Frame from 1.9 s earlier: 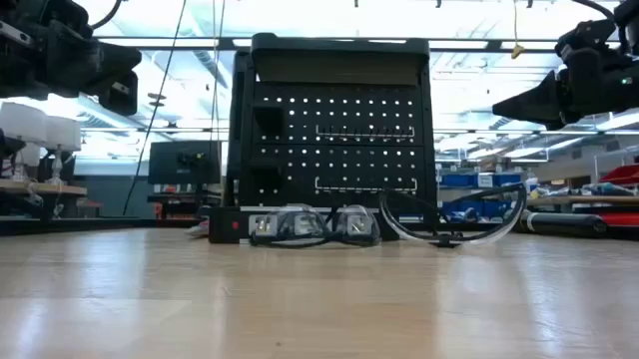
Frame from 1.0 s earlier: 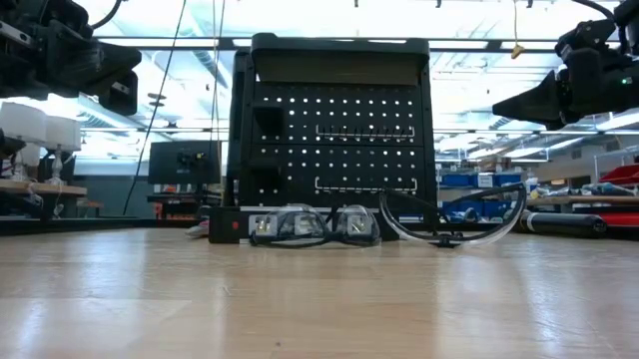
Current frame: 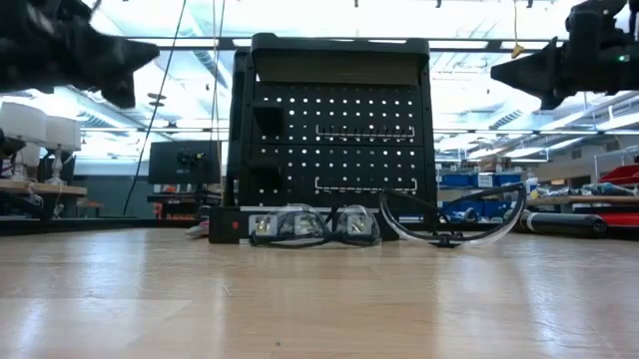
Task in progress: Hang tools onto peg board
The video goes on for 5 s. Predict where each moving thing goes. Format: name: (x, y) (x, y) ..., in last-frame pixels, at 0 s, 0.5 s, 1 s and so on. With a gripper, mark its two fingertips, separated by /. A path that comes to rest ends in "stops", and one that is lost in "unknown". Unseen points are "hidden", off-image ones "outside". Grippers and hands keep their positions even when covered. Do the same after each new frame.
wraparound safety glasses: (452, 216) (452, 216) (452, 216) (452, 216) (452, 216) (451, 216) (412, 162) (381, 114) (385, 90) (388, 65) (391, 46)
robot's left gripper: (156, 49)/(156, 48) (155, 37)/(155, 37) (165, 41)/(165, 40) (207, 56)/(207, 53) (231, 73)/(232, 70) (238, 103)/(239, 101) (239, 102)/(240, 100) (239, 103)/(240, 100) (239, 102)/(240, 99) (240, 99)/(241, 96) (238, 104)/(239, 102)
robot's right gripper: (490, 73)/(490, 76) (479, 96)/(477, 99) (472, 121)/(466, 126) (489, 129)/(473, 142) (488, 168)/(477, 176) (514, 208)/(494, 210) (501, 207)/(498, 207) (406, 62)/(406, 62) outside (404, 4)/(406, 3) (410, 32)/(414, 32)

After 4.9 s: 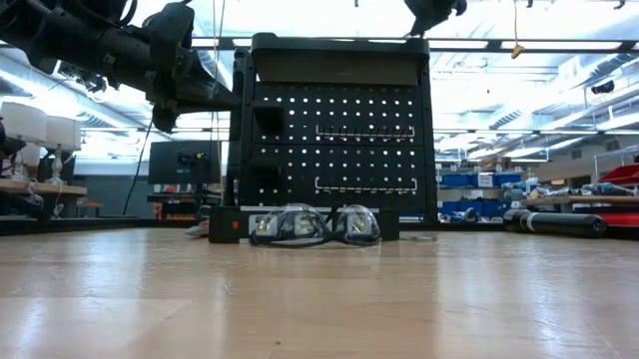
black-framed safety glasses: (316, 226) (316, 226) (316, 226) (316, 226) (316, 226) (316, 226) (312, 216) (339, 126) (340, 29) hidden (286, 5)
robot's left gripper: (238, 104)/(239, 102) (238, 104)/(239, 101) (262, 94)/(264, 91) (271, 160)/(269, 156) (289, 185)/(288, 182) (300, 221)/(299, 224) (297, 223)/(297, 223) (336, 155)/(336, 155) (345, 14)/(345, 14) outside outside
robot's right gripper: (409, 34)/(412, 34) (414, 19)/(421, 19) outside (450, 47)/(452, 53) (453, 77)/(453, 83) (455, 74)/(454, 80) (454, 75)/(453, 81) (453, 77)/(454, 83) (452, 81)/(453, 86) (444, 105)/(445, 109) (440, 98)/(441, 102)

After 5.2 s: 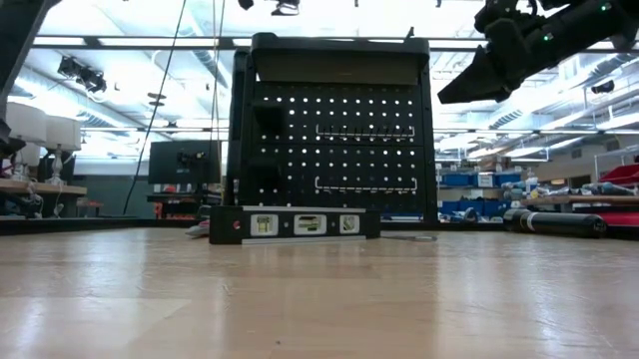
black-framed safety glasses: (286, 5) (275, 31) (274, 42) hidden hidden hidden hidden hidden hidden hidden hidden
robot's left gripper: (296, 5)/(296, 5) (285, 25)/(285, 25) (278, 35)/(281, 34) (276, 34)/(284, 32) outside (304, 36)/(302, 34) (268, 160)/(273, 157) (259, 182)/(270, 177) (256, 197)/(267, 196) (246, 214)/(252, 219) (243, 216)/(243, 217)
robot's right gripper: (439, 97)/(441, 102) (440, 99)/(441, 103) (440, 99)/(442, 103) (440, 99)/(442, 103) (441, 100)/(442, 103) (450, 114)/(449, 117) (448, 109)/(447, 113) stops

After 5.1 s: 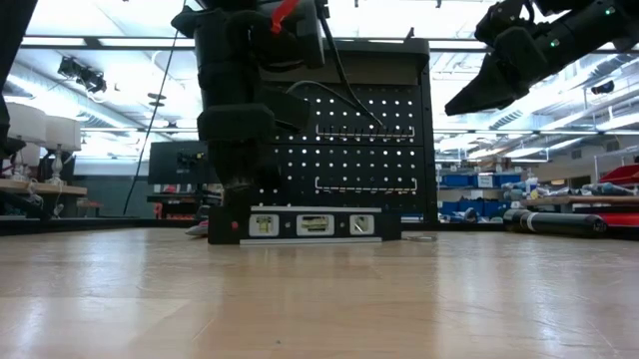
black spirit level: (305, 225) (320, 137) (334, 49) (328, 20) (316, 6) (316, 2) (319, 4) (319, 8) hidden hidden hidden
robot's left gripper: (243, 216)/(243, 217) (278, 126)/(279, 126) (297, 51)/(299, 51) outside outside outside (314, 9)/(317, 8) (313, 9)/(316, 8) outside outside (235, 14)/(235, 19)

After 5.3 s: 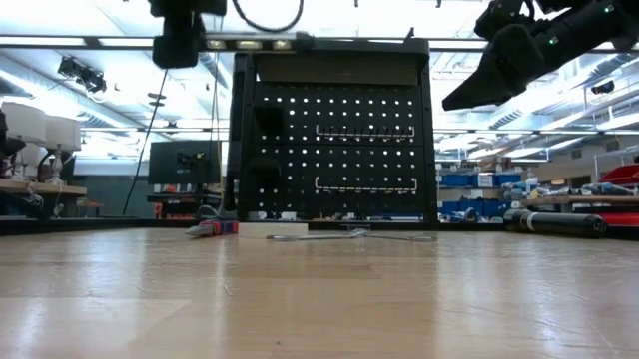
black spirit level: (244, 44) (227, 63) (226, 67) (260, 49) (291, 51) (287, 75) (279, 84) (272, 93) (268, 105) stops
robot's left gripper: (202, 37)/(202, 41) (182, 57)/(181, 61) (185, 58)/(184, 61) (222, 37)/(221, 41) (250, 46)/(249, 50) (253, 65)/(252, 68) (245, 76)/(245, 79) (239, 84)/(238, 87) (235, 94)/(233, 97) (232, 99)/(231, 102) (233, 99)/(230, 103)

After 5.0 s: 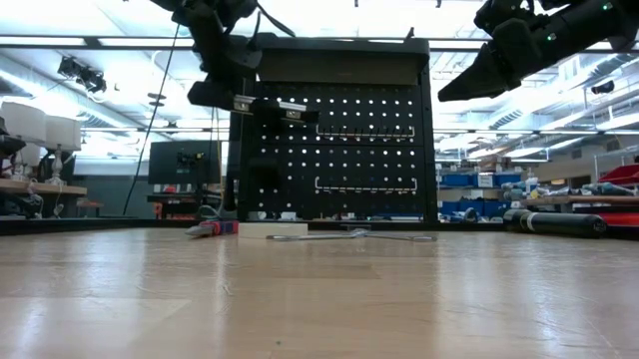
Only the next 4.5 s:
red and blue handled cutter: (213, 229) (213, 229) (213, 229) (213, 229) (213, 229) (213, 229) (213, 229) (212, 228) (203, 228) (191, 228)
robot's left gripper: (233, 99)/(230, 103) (233, 100)/(228, 108) (234, 93)/(230, 101) (237, 87)/(233, 96) (222, 110)/(225, 115) (199, 177)/(205, 181) (198, 206)/(206, 210) (203, 224)/(213, 225) (207, 223)/(210, 227) (218, 208)/(218, 211)

